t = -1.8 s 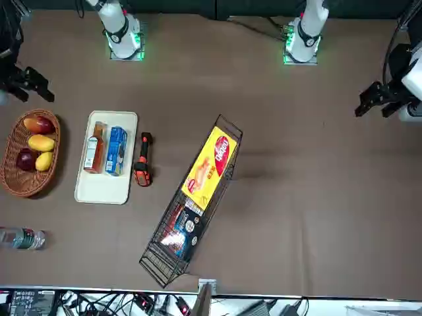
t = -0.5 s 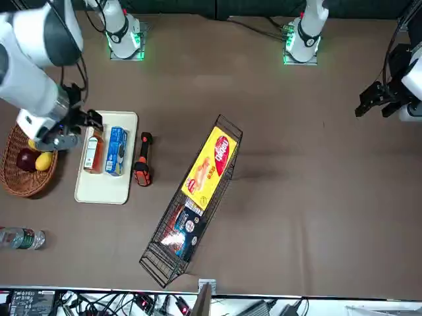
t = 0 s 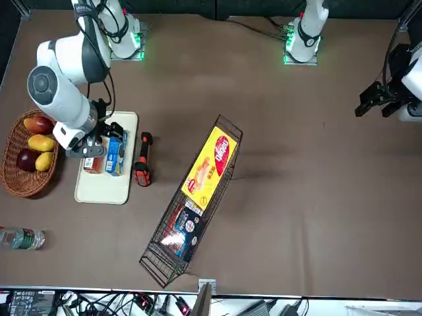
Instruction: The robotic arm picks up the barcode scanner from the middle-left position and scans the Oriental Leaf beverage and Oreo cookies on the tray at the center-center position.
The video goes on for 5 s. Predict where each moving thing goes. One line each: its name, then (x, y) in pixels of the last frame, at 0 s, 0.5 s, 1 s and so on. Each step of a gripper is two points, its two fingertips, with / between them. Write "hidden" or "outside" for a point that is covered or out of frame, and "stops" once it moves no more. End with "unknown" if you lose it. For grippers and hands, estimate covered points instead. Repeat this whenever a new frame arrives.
red and black barcode scanner: (143, 161) (143, 161) (143, 161) (143, 161) (143, 161) (143, 161) (143, 162) (140, 161) (128, 157) (117, 152) (106, 147)
left gripper: (123, 138)/(103, 143) (137, 146)/(118, 149) (145, 154)/(128, 155) (150, 156)/(133, 157) (153, 156)/(136, 157) (154, 156)/(138, 156) (152, 156)/(140, 155) (146, 155)/(138, 154) (135, 151)/(127, 150) (124, 147)/(116, 146) (113, 143)/(105, 141)

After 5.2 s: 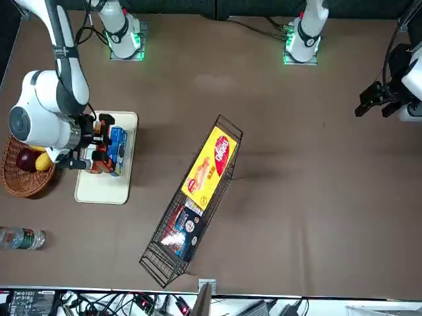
red and black barcode scanner: (103, 145) (103, 145) (99, 145) (87, 143) (76, 141) (74, 140) (76, 142) (78, 145) (80, 146) (98, 149) (120, 155)
left gripper: (109, 142)/(101, 140) (109, 142)/(101, 140) (105, 142)/(98, 140) (93, 141)/(85, 138) (82, 138)/(74, 136) (81, 138)/(72, 136) (83, 140)/(74, 138) (84, 142)/(76, 140) (87, 144)/(78, 142) (105, 145)/(96, 143) (127, 149)/(118, 148)

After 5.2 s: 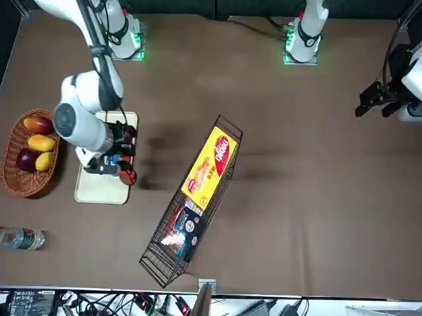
red and black barcode scanner: (127, 157) (142, 159) (144, 159) stops
left gripper: (134, 151)/(125, 149) (149, 153)/(140, 152) (150, 153)/(141, 151) (151, 152)/(143, 151) (154, 152)/(143, 151) (153, 153)/(136, 152) (130, 148)/(110, 148) (104, 135)/(81, 137) (87, 122)/(63, 124) (70, 110)/(44, 111) (56, 99)/(28, 100)

